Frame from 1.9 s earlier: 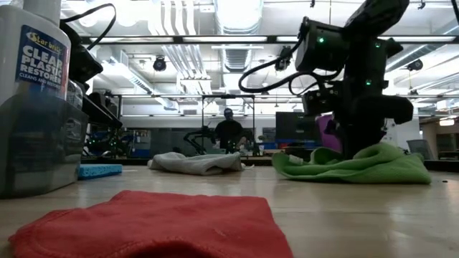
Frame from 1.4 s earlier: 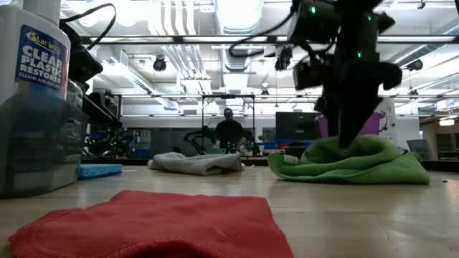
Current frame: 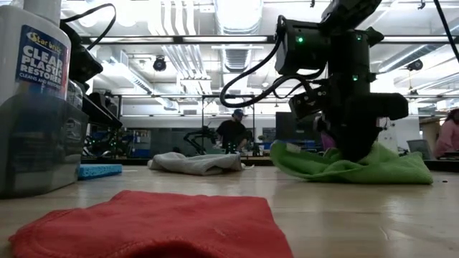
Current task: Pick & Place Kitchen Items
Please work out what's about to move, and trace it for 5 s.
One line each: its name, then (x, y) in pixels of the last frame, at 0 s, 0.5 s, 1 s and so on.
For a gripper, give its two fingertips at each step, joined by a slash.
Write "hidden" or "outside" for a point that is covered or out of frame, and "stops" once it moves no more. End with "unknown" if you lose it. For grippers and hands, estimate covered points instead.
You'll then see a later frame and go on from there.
green cloth: (353, 165) (300, 120) (275, 52) (301, 57) (337, 57) (349, 80) (348, 97) (347, 114) (347, 126) stops
robot's right gripper: (352, 185)/(351, 185) (297, 96)/(297, 96) (292, 9)/(292, 9) (311, 22)/(311, 22) (339, 29)/(339, 29) (351, 55)/(352, 54) (336, 86)/(336, 86) (345, 109)/(345, 109) (343, 137)/(343, 137) (335, 128)/(345, 126) (342, 113)/(351, 111)

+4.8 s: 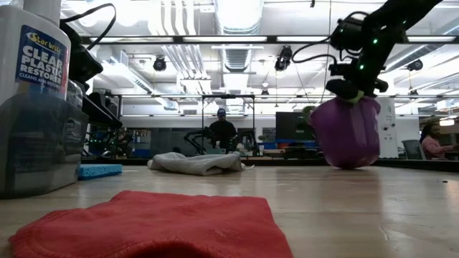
green cloth: (344, 123) (348, 123) (347, 124) (342, 126) (336, 124) (332, 122) (326, 120) (324, 118) (324, 117) (325, 110) (327, 98)
purple bucket: (346, 133) (352, 134) (348, 135) (343, 137) (338, 135) (333, 134) (327, 132) (324, 132) stops
robot's right gripper: (338, 117)/(349, 115) (342, 123)/(349, 122) (334, 126)/(341, 124) (330, 126)/(337, 125) (323, 120)/(330, 117) (317, 112)/(323, 111) (312, 114)/(319, 114) (310, 112)/(317, 112) (309, 110)/(316, 110) (306, 105)/(319, 109) (306, 82)/(319, 88)

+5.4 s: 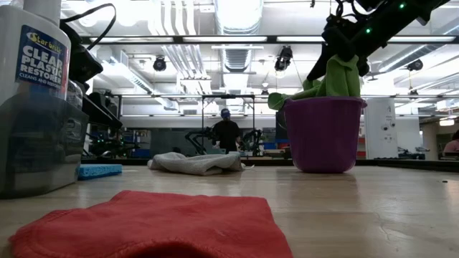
green cloth: (327, 94) (325, 92) (324, 77) (326, 44) (337, 82) (334, 82) (323, 63) (325, 24) (327, 31) (343, 65) (339, 85)
robot's left gripper: (120, 122)/(109, 119) (120, 122)/(109, 119) (120, 122)/(109, 119) (120, 122)/(109, 119) (120, 122)/(109, 119) (120, 122)/(109, 119) (120, 122)/(109, 119) (120, 122)/(109, 119) (120, 122)/(109, 119) (119, 124)/(108, 120) (115, 130)/(104, 127)
robot's right gripper: (307, 80)/(319, 86) (304, 79)/(316, 85) (299, 64)/(312, 76) (305, 26)/(317, 37) (308, 74)/(320, 78) (300, 38)/(312, 46) (299, 70)/(312, 69) outside/(309, 13) (300, 10)/(308, 26) outside/(282, 23) outside/(280, 4)

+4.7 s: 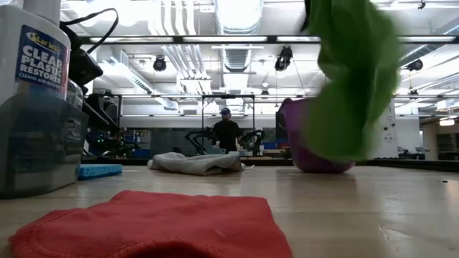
green cloth: (353, 77) (330, 90) (327, 96) (339, 99) (354, 102) (351, 105) (353, 108) (351, 108) (323, 133) (325, 146) (327, 159)
robot's left gripper: (117, 127)/(106, 124) (114, 131)/(103, 128) (112, 133)/(101, 131) (112, 134)/(100, 131) stops
robot's right gripper: (294, 34)/(307, 37) outside/(283, 15) (257, 5)/(258, 28) outside outside/(222, 10) outside outside outside (202, 20)/(190, 43) (180, 44)/(180, 53) (185, 61)/(185, 61)

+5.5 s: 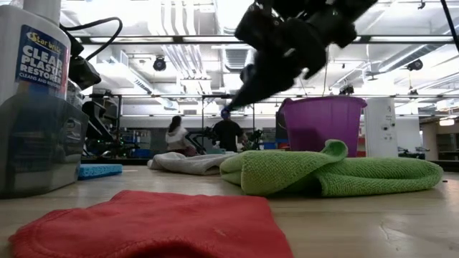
green cloth: (328, 172) (328, 172) (328, 172) (311, 140) (294, 108) (295, 44) (318, 58) (317, 96) (317, 111) (318, 116) (318, 118)
robot's right gripper: (229, 108)/(227, 110) (310, 115)/(272, 126) (330, 197)/(288, 169) (321, 161)/(317, 158) (278, 47)/(277, 47) outside (329, 6)/(329, 6) (317, 85)/(318, 85) (330, 112)/(330, 112) (322, 103)/(328, 103) (304, 66)/(313, 72)

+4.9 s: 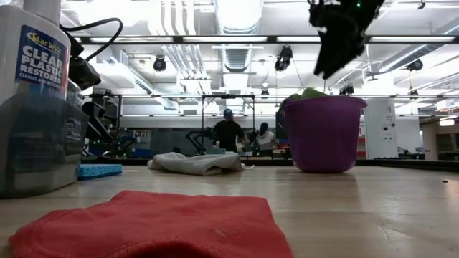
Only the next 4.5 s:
robot's right gripper: (315, 75)/(323, 79) (244, 78)/(249, 87) (204, 138)/(213, 136) (204, 166)/(213, 160) (201, 164)/(210, 160) (201, 163)/(210, 160) (200, 163)/(209, 159) (200, 163)/(209, 160) (203, 162)/(206, 161) (200, 149)/(200, 149)

